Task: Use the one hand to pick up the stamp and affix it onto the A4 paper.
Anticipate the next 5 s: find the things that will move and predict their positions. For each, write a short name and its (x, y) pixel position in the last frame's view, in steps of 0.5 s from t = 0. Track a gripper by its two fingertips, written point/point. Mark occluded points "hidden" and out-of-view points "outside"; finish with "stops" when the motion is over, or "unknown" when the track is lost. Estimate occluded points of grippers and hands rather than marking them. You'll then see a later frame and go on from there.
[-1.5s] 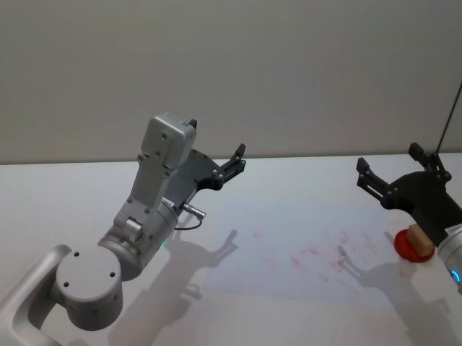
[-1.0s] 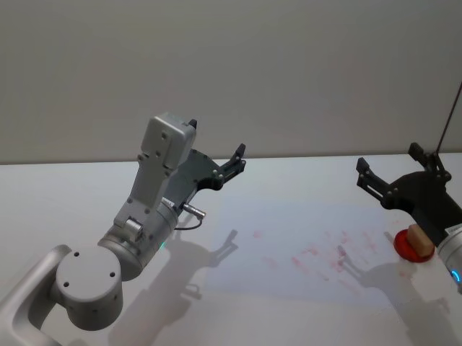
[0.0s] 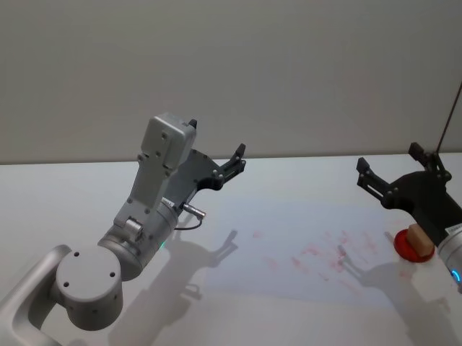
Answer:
wooden block stamp: (420, 240) (420, 240) (420, 240) (420, 240) (420, 240) (420, 240) (420, 240) (420, 240) (420, 240) (419, 239) (411, 231)
robot's right gripper: (361, 165)/(409, 150) (371, 157)/(420, 142) (390, 169)/(438, 155) (402, 191)/(449, 176) (404, 210)/(449, 195) (407, 224)/(451, 209) (404, 235)/(447, 220) (400, 240)/(442, 228) (399, 240)/(432, 231) (408, 238)/(421, 233) (405, 230)/(415, 227)

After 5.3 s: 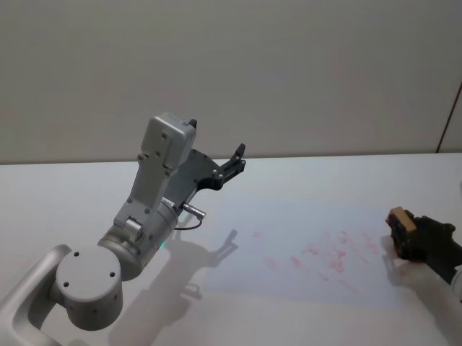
wooden block stamp: (401, 222) (352, 238) (309, 254) (293, 269) (290, 274) (290, 274) (289, 259) (303, 245) (340, 233) (371, 233) (400, 237)
robot's right gripper: (392, 221)/(401, 218) (346, 230)/(355, 226) (297, 255)/(305, 249) (283, 271)/(291, 265) (281, 276)/(289, 269) (281, 276)/(289, 270) (280, 267)/(288, 261) (284, 241)/(292, 236) (326, 229)/(334, 224) (375, 233)/(384, 229) (400, 234)/(409, 231)

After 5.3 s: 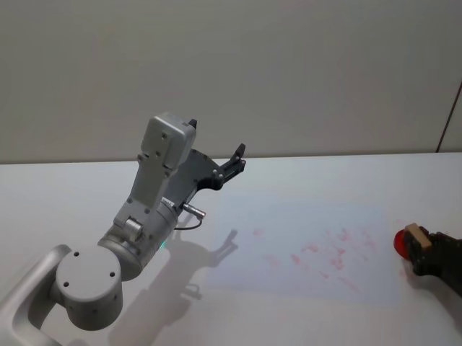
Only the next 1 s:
robot's right gripper: (407, 237)/(417, 234) (414, 240)/(424, 236) (401, 236)/(430, 227)

